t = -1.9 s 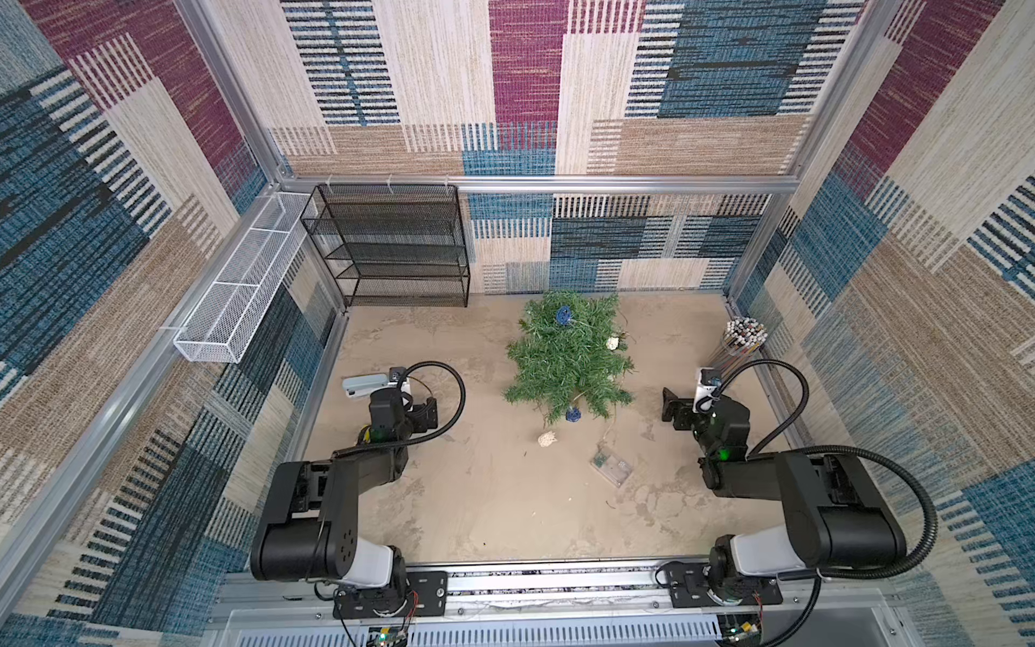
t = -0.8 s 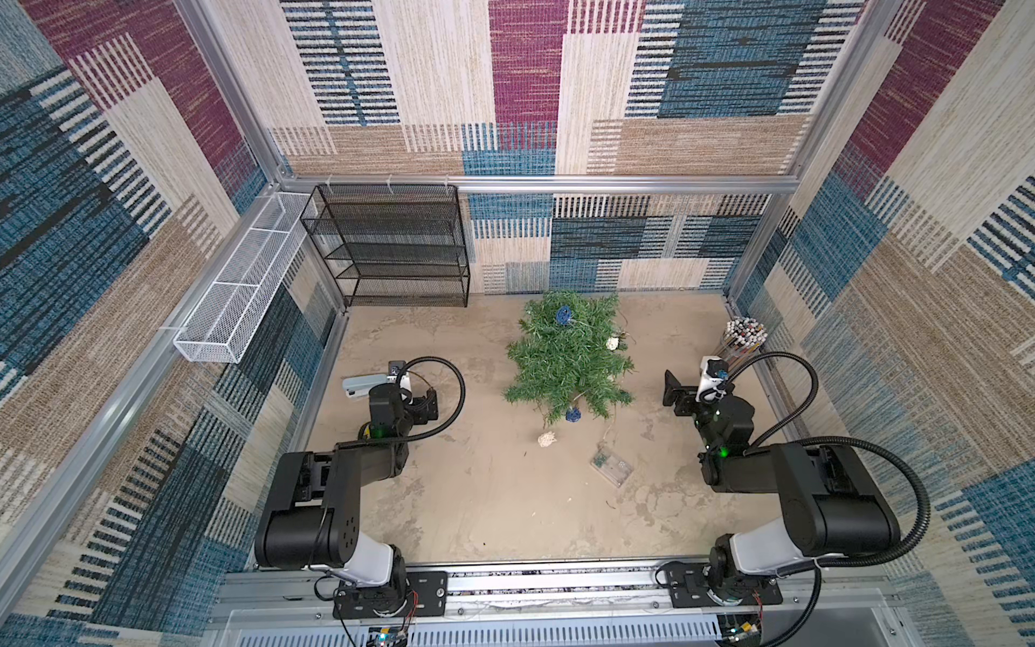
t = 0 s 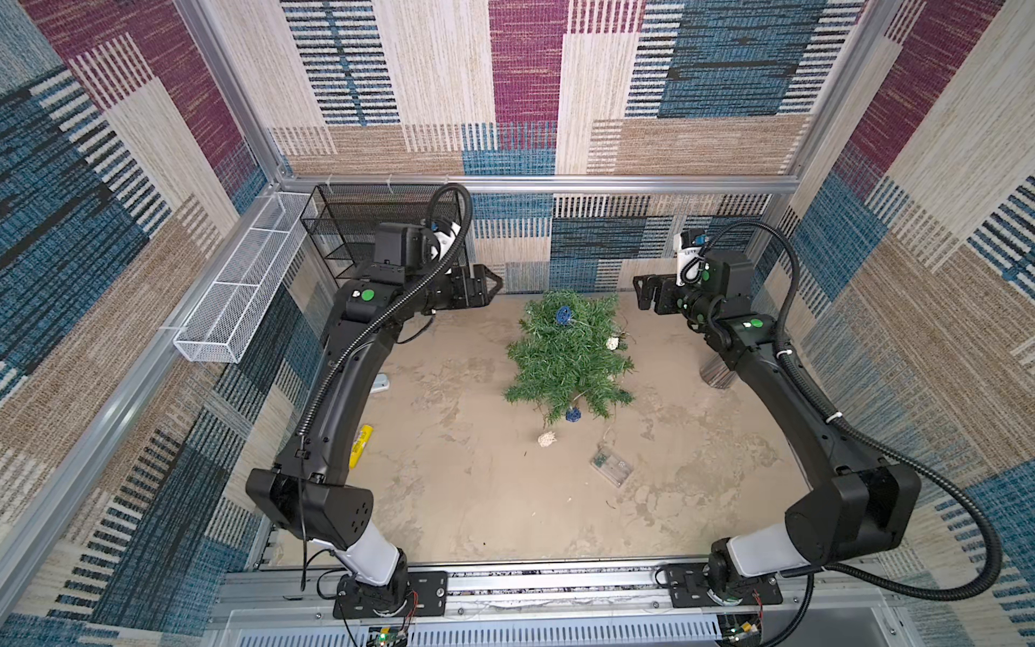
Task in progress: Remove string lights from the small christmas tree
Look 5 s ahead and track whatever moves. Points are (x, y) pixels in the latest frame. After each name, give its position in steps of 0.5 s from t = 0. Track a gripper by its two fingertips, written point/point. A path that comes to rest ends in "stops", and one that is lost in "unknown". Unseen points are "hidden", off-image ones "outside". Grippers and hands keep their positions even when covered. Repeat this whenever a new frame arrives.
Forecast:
robot's left gripper: (466, 287)/(501, 283) (540, 307)/(572, 305) (553, 316)/(581, 315) (550, 315)/(578, 315) (549, 313)/(574, 314) (550, 313)/(570, 314) (553, 311)/(567, 313) (548, 316)/(574, 320) (560, 319)/(575, 321) (564, 314)/(574, 315) (569, 305)/(579, 307)
robot's right gripper: (635, 280)/(677, 277) (619, 283)/(651, 280) (610, 291)/(641, 287) (610, 292)/(641, 287) (610, 291)/(641, 286) (611, 289)/(642, 285) (607, 284)/(637, 280) (596, 286)/(627, 280) (586, 294)/(616, 288) (579, 302)/(610, 294) (593, 303)/(621, 286)

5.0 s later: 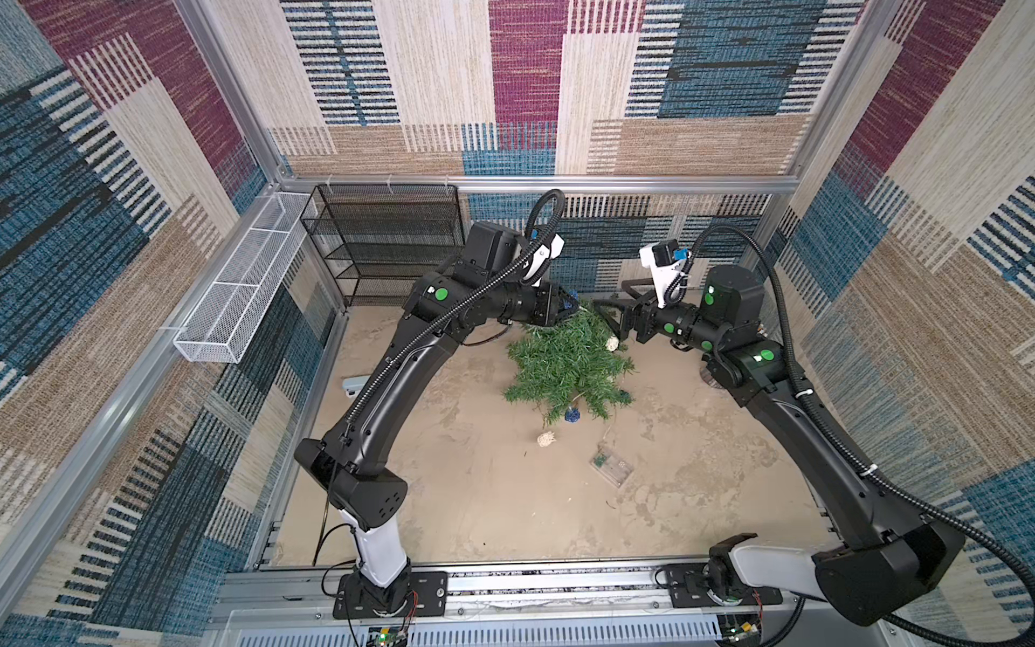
string lights with blue and white balls: (579, 387) (580, 387) (580, 387) (581, 387) (587, 385) (596, 378) (604, 366) (607, 355) (606, 345) (601, 340) (593, 336)
robot's left gripper: (569, 305)/(579, 307) (574, 305)/(584, 307) (578, 306)/(587, 309) (580, 303)/(592, 306) (567, 301)/(603, 313) (548, 299)/(583, 311) (537, 293)/(575, 308) (542, 271)/(583, 293) (543, 277)/(583, 299) (545, 256)/(584, 280) (572, 255)/(603, 280)
robot's right gripper: (593, 303)/(621, 286) (583, 310)/(603, 294) (586, 303)/(593, 296) (593, 304)/(594, 302) (609, 300)/(611, 299) (640, 299)/(642, 298) (670, 268)/(671, 267) (657, 232)/(658, 232) (652, 209)/(652, 208) (635, 192)/(636, 192) (607, 187)/(607, 186)

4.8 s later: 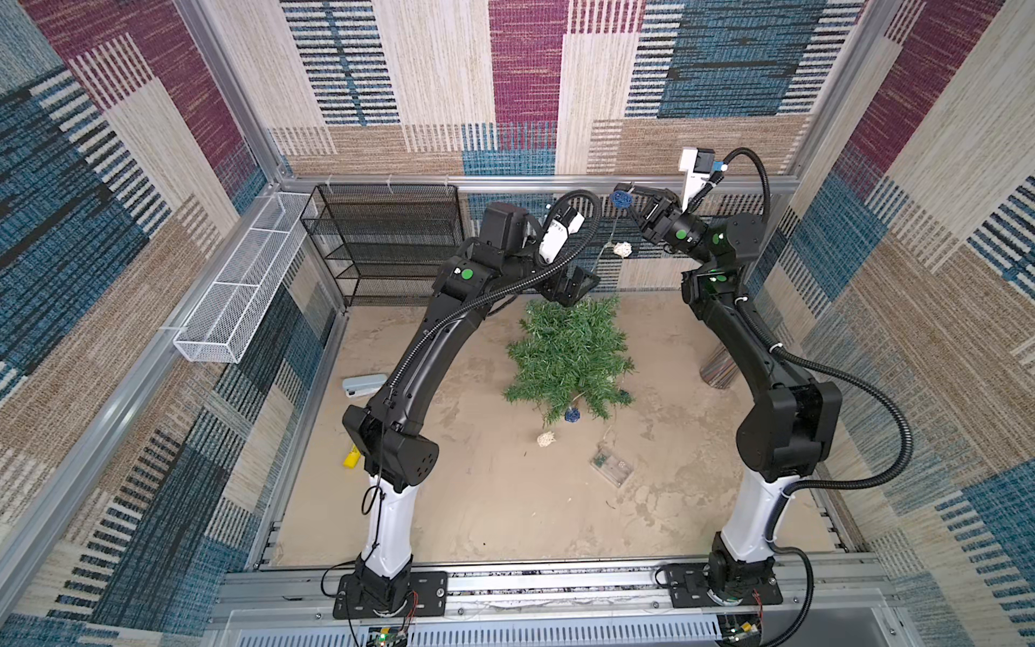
string lights with blue and white balls: (595, 336) (590, 336) (584, 336) (572, 335) (555, 332) (543, 346) (530, 357) (515, 356) (501, 351) (499, 364) (501, 382)
robot's left gripper: (565, 256)/(597, 280) (578, 254)/(600, 270) (589, 242)/(590, 243) (555, 222)/(556, 222) (514, 211)/(515, 211) (494, 239)/(495, 239) (469, 290)/(470, 290) (457, 244)/(458, 244) (435, 238)/(436, 238) (430, 258)/(431, 258) (441, 289)/(442, 289)
robot's right gripper: (616, 188)/(617, 187) (606, 185)/(606, 184) (608, 200)/(609, 199) (613, 227)/(620, 219) (621, 258)/(635, 251) (620, 278)/(637, 271) (620, 287)/(639, 280) (622, 289)/(642, 281) (627, 294)/(648, 285) (584, 328)/(604, 299) (507, 403)/(527, 361)

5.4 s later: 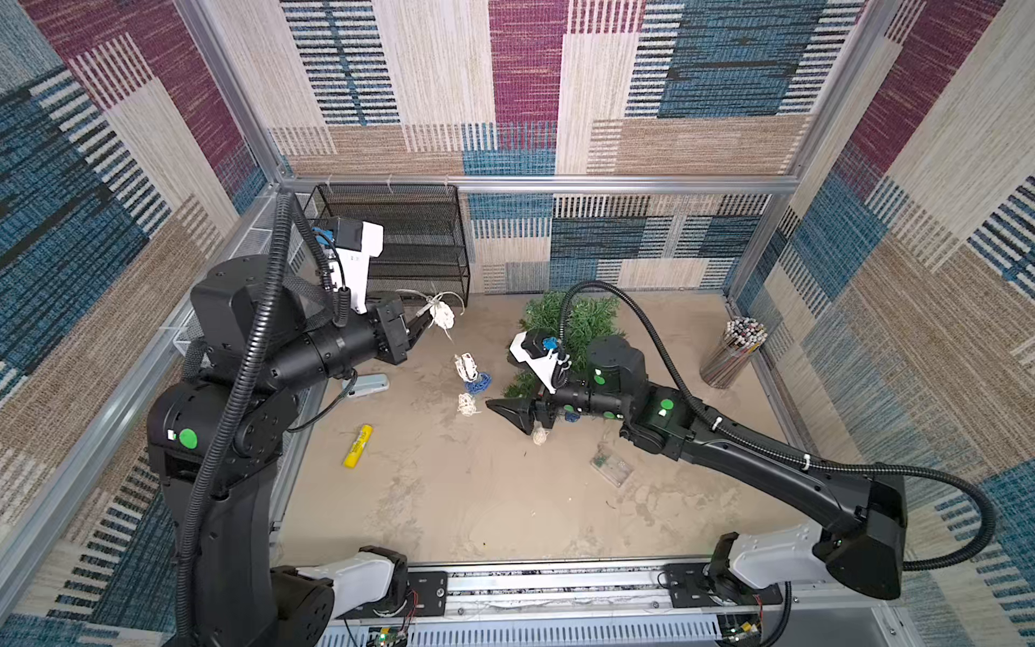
string lights with blue and white balls: (498, 396) (502, 402) (500, 395) (508, 394) (523, 396) (537, 399) (552, 401) (592, 393) (639, 383) (675, 359) (684, 333)
robot's left gripper: (442, 298)/(443, 298) (451, 309)/(453, 309) (451, 292)/(452, 292) (453, 292)/(454, 292) (458, 294)/(459, 294) (467, 325)/(469, 325) (510, 333)/(511, 333) (564, 348)/(565, 348) (605, 358)/(622, 359) (582, 337)/(617, 345) (520, 309)/(560, 314)
robot's right gripper: (487, 404)/(507, 362) (464, 403)/(477, 362) (491, 411)/(504, 369) (486, 412)/(496, 384) (486, 400)/(487, 398) (513, 395)/(514, 393) (573, 347)/(574, 345) (635, 315)/(637, 313) (693, 279)/(695, 279) (742, 242)/(744, 242) (769, 193)/(772, 193)

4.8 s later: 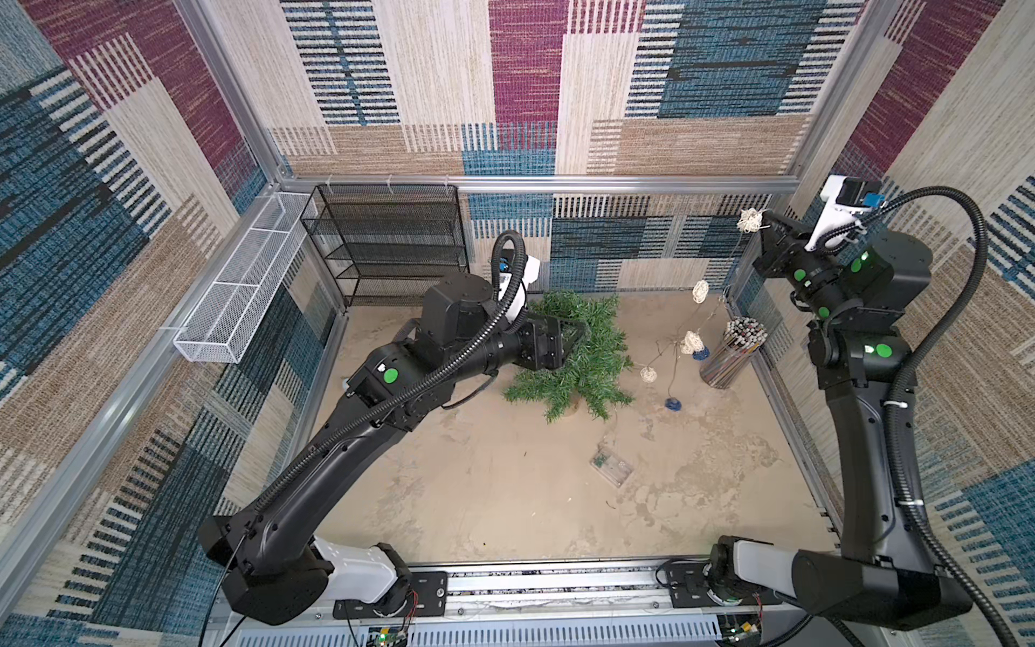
string lights with blue and white balls: (682, 349) (683, 320) (682, 302) (674, 305) (655, 323) (663, 342) (674, 356) (675, 376) (666, 406) (657, 436) (655, 442)
robot's left gripper: (544, 318)/(583, 327) (510, 293)/(549, 295) (536, 263)/(573, 268) (565, 256)/(600, 267) (558, 272)/(594, 286) (544, 274)/(583, 290) (536, 288)/(574, 304) (517, 305)/(556, 324) (501, 336)/(540, 355) (486, 354)/(526, 373) (485, 357)/(524, 375)
robot's right gripper: (761, 214)/(763, 214) (775, 159)/(777, 159) (780, 127)/(782, 127) (754, 130)/(756, 130) (702, 191)/(704, 192) (720, 219)/(723, 220) (736, 240)/(739, 241) (762, 265)/(765, 266) (721, 342)/(723, 343) (712, 387)/(715, 388) (682, 407)/(700, 412)

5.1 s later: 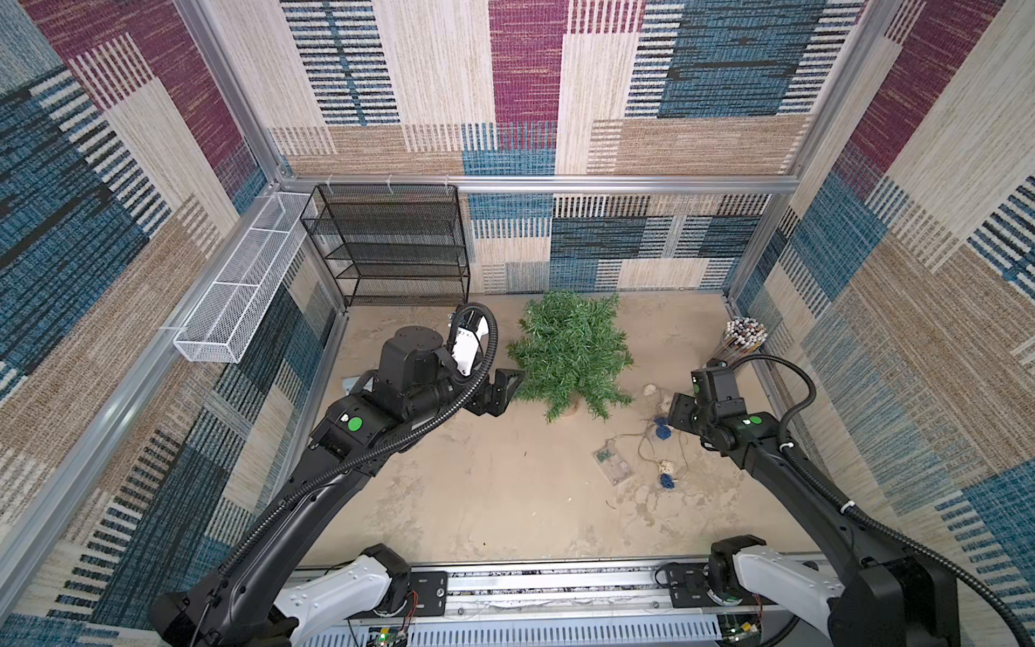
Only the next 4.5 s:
string lights with blue and white balls: (655, 442) (655, 442) (655, 441) (658, 439) (675, 432) stops
robot's left gripper: (483, 356)/(522, 374) (476, 354)/(517, 372) (476, 354)/(517, 372) (473, 352)/(515, 370) (474, 351)/(515, 368) (474, 351)/(515, 368) (424, 383)/(470, 387) (387, 414)/(430, 405) (393, 411)/(433, 411) (386, 390)/(427, 388)
robot's right gripper: (674, 407)/(706, 417) (629, 412)/(667, 416) (598, 455)/(635, 457) (615, 433)/(642, 442) (635, 417)/(662, 426) (608, 429)/(627, 433) (696, 379)/(727, 399) (679, 375)/(718, 386) (674, 382)/(716, 386) (671, 369)/(713, 372)

